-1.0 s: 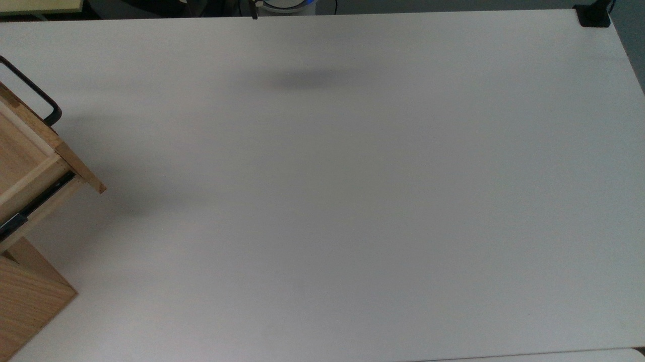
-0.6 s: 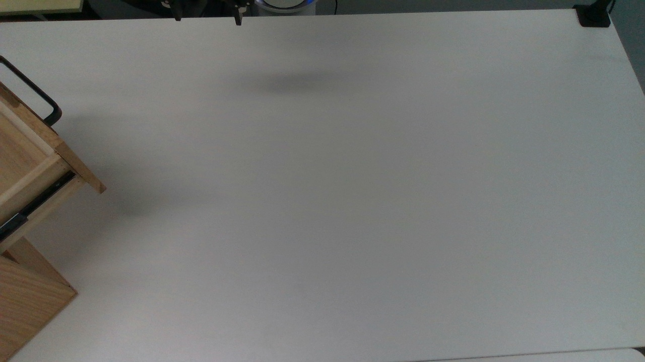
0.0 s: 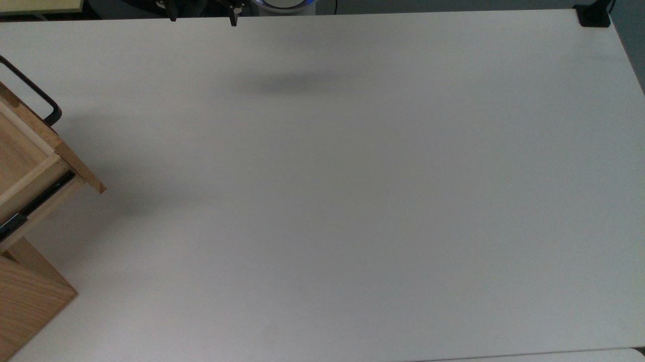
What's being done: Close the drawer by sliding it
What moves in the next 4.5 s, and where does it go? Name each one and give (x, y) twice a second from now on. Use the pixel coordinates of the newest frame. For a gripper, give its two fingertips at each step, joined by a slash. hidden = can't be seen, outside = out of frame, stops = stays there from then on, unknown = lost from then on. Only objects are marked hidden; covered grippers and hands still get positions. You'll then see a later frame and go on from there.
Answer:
wooden drawer with black handle: (35, 164) (35, 164) (35, 164) (35, 164) (28, 181) (15, 223) (8, 256) (5, 261) stops
gripper: (175, 22)/(229, 26) (183, 28)/(208, 30) (158, 49)/(158, 49) (101, 102)/(101, 102) (50, 139)/(51, 140) (4, 177)/(5, 177) outside outside (31, 168)/(32, 169) (135, 77)/(168, 84)

